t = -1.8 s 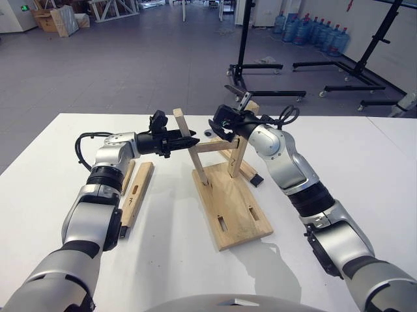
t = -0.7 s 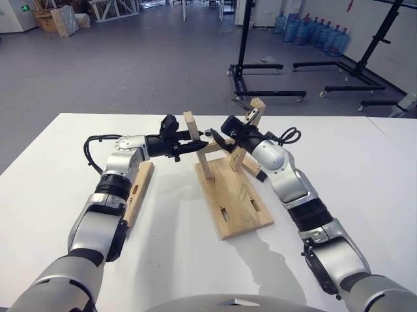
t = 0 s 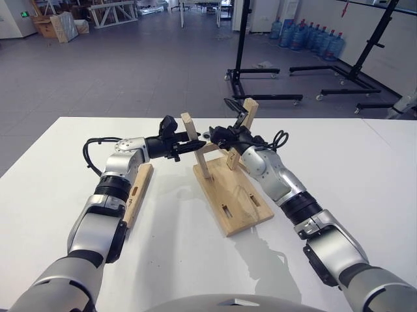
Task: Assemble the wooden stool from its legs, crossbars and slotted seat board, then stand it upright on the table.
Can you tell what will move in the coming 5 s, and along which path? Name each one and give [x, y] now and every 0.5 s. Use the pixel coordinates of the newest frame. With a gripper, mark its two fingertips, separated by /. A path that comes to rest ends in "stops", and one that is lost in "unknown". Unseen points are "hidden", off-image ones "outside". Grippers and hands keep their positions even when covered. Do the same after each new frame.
wooden leg marked 4: [238, 159] [238, 159] [239, 157] [240, 155] [241, 156] [241, 156] [238, 156] [239, 156] [240, 156] [240, 156] [247, 154]
left gripper: [207, 142]/[201, 134] [208, 142]/[202, 133] [207, 146]/[201, 138] [207, 153]/[199, 144] [179, 134]/[163, 122] [121, 110]/[101, 107] [85, 129]/[73, 138] [99, 138]/[88, 149] [105, 138]/[94, 148] [109, 139]/[98, 150] [111, 140]/[100, 151]
right gripper: [209, 127]/[224, 98] [211, 129]/[226, 100] [211, 126]/[229, 96] [212, 121]/[233, 90] [238, 69]/[271, 51] [294, 38]/[339, 34] [330, 133]/[371, 119] [252, 158]/[275, 148] [247, 172]/[267, 160] [247, 170]/[263, 162] [257, 168]/[266, 165]

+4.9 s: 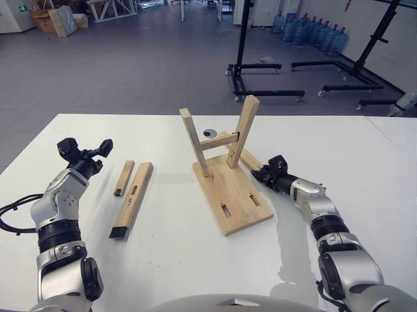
wooden leg marked 4: [242, 154] [265, 152] [268, 156] [251, 166] [247, 169] stops
left gripper: [111, 140]/[100, 151] [112, 140]/[101, 150] [115, 139]/[105, 149] [117, 138]/[107, 149] [115, 125]/[103, 134] [120, 146]/[107, 149] [126, 169]/[114, 166] [125, 179]/[115, 177] [127, 185]/[116, 184] [128, 185]/[117, 184] [129, 180]/[122, 180]
right gripper: [251, 171]/[262, 166] [280, 156]/[283, 163] [280, 159]/[281, 171] [272, 164]/[277, 178] [299, 164]/[316, 173] [322, 179]/[349, 186] [315, 180]/[343, 187] [311, 175]/[339, 181] [306, 171]/[333, 177] [301, 171]/[327, 176] [301, 169]/[326, 173]

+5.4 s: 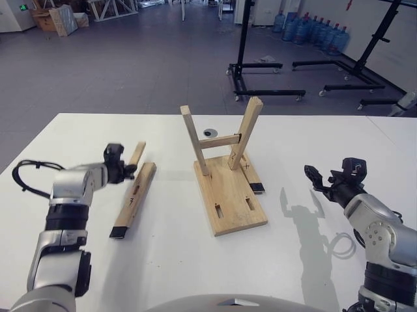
short wooden crossbar: [135, 160] [168, 5] [231, 42] [241, 48] [235, 51] [232, 57] [233, 62] [235, 69] [299, 62] [322, 105] [274, 139]
left gripper: [137, 167]/[130, 168] [171, 0]/[164, 0] [224, 72]/[218, 68] [233, 79]/[225, 72] [228, 80]/[218, 71] [225, 83]/[214, 73] [226, 87]/[215, 77] [228, 90]/[215, 78] [170, 46]/[148, 39] [121, 28]/[98, 32] [140, 58]/[122, 62]
right gripper: [305, 166]/[330, 170] [343, 6]/[371, 13] [254, 20]/[277, 21] [249, 7]/[261, 36] [235, 19]/[244, 40] [231, 26]/[240, 40] [235, 28]/[244, 41] [237, 38]/[245, 49] [313, 29]/[321, 36] [336, 81]/[345, 86] [280, 124]/[288, 128]

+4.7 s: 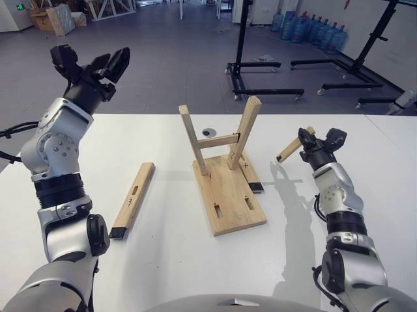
wooden leg marked 4: [246, 168] [246, 168] [248, 166] [249, 166] [248, 167] [251, 167] [258, 166] [262, 166] stops
short wooden crossbar: [296, 144] [259, 135] [260, 143] [265, 135] [263, 145] [262, 144] [262, 143] [262, 145] [261, 144] [261, 144] [258, 145]
left gripper: [128, 47]/[109, 54] [149, 64]/[130, 68] [150, 64]/[131, 66] [150, 66]/[132, 69] [152, 69]/[133, 71] [155, 71]/[136, 73] [157, 74]/[137, 74] [158, 75]/[137, 75] [158, 77]/[137, 77] stops
right gripper: [300, 129]/[309, 133] [266, 121]/[274, 125] [265, 129]/[273, 133] [272, 120]/[280, 124] [270, 130]/[278, 134] [265, 128]/[273, 132] [262, 128]/[270, 130] [259, 133]/[271, 133] [261, 123]/[273, 120] [274, 91]/[278, 86] [268, 107]/[273, 103]

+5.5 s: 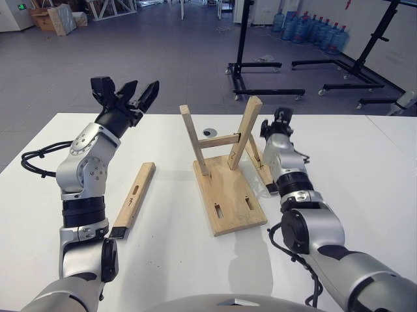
wooden leg marked 4: [261, 165] [261, 166] [261, 166] [261, 165] [247, 137] [232, 109] [217, 89] [202, 98] [189, 105] [188, 104] [190, 112]
short wooden crossbar: [254, 146] [260, 146] [263, 145] [261, 144] [271, 109] [280, 75] [283, 49] [260, 62] [242, 73] [242, 73] [240, 81]
left gripper: [158, 81]/[137, 81] [133, 95]/[111, 95] [119, 109]/[95, 109] [149, 120]/[125, 118] [155, 105]/[144, 105] [161, 90]/[164, 93] [166, 75]/[180, 81] [171, 57]/[187, 72] [176, 45]/[192, 64] [182, 51]/[191, 65] [185, 58]/[191, 69]
right gripper: [263, 123]/[267, 120] [269, 151]/[285, 147] [270, 172]/[295, 169] [251, 171]/[272, 166] [250, 157]/[268, 149] [249, 144]/[263, 132] [244, 134]/[256, 119] [226, 141]/[237, 128] [212, 146]/[223, 135] [211, 148]/[221, 136] [210, 159]/[218, 140]

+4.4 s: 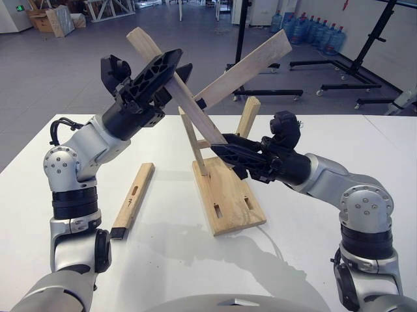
wooden stool seat with two legs and crossbar: [225, 174] [225, 174] [225, 174] [225, 174] [225, 174] [225, 174] [225, 174] [223, 172] [220, 170] [215, 160] [218, 167]
wooden leg marked 4: [187, 102] [190, 110] [189, 124] [198, 147] [197, 172] [205, 172] [207, 176] [208, 176] [209, 176] [210, 179] [207, 180]
short wooden crossbar: [242, 72] [241, 80] [234, 105] [232, 133] [228, 158] [237, 162] [240, 168] [241, 170] [242, 172] [241, 173] [240, 177]
left gripper: [182, 50]/[192, 64] [184, 57]/[191, 68] [191, 80]/[186, 84] [207, 118]/[198, 114] [205, 146]/[197, 140] [217, 150]/[210, 142] [222, 156]/[214, 147] [224, 161]/[216, 150] [227, 167]/[219, 152] [229, 177]/[222, 160] [225, 178]/[218, 162]
right gripper: [211, 146]/[222, 135] [211, 157]/[219, 139] [239, 159]/[240, 137] [256, 197]/[264, 178] [263, 204]/[272, 187] [259, 203]/[268, 187] [256, 203]/[265, 188] [254, 205]/[264, 189] [253, 207]/[262, 191] [259, 205]/[270, 191] [259, 206]/[271, 192]

